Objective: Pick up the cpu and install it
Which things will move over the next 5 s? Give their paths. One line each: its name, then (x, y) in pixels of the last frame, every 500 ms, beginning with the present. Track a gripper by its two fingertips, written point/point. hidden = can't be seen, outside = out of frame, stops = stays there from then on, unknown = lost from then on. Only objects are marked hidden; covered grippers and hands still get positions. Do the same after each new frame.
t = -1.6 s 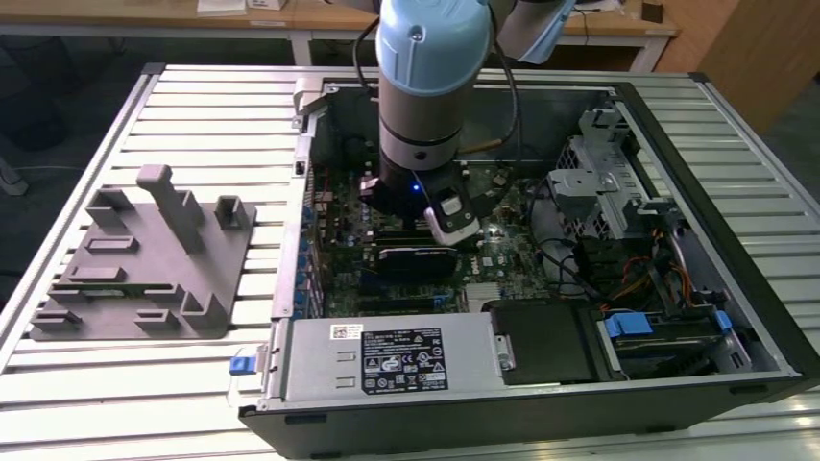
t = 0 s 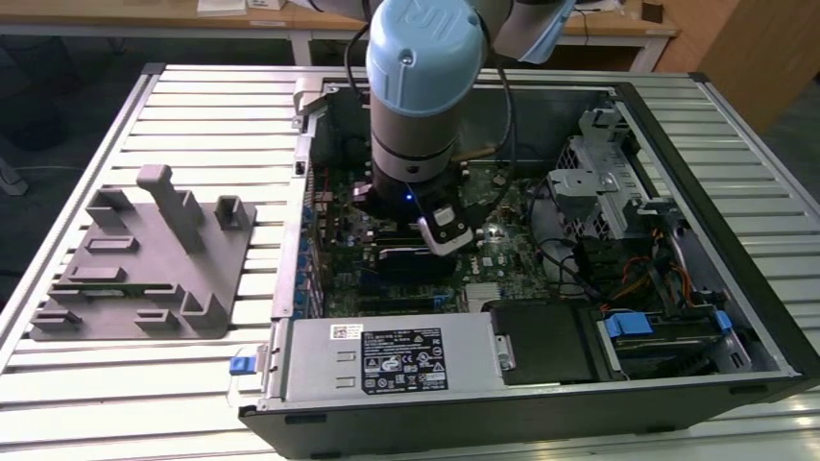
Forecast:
gripper: (402, 225)/(401, 225) (400, 225)/(400, 225) (400, 224)/(399, 224) (400, 223)/(399, 223) (399, 222)/(399, 222) (399, 223)/(399, 223) (399, 221)/(399, 221) (400, 217)/(399, 217) (400, 212)/(400, 212) stops

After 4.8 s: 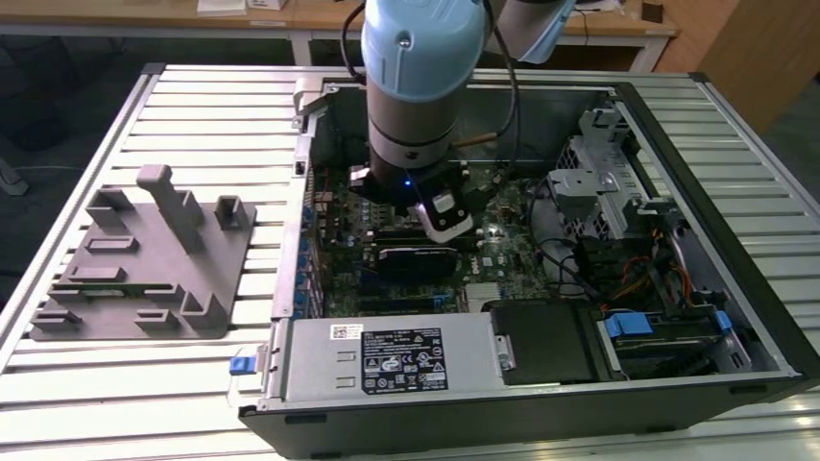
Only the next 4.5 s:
gripper: (401, 208)/(400, 208) (401, 207)/(401, 207) (402, 205)/(402, 205) (403, 203)/(403, 203) (405, 201)/(405, 201) (409, 200)/(409, 200) (415, 201)/(414, 201) (423, 201)/(422, 201) (428, 202)/(428, 202) (431, 201)/(430, 201)

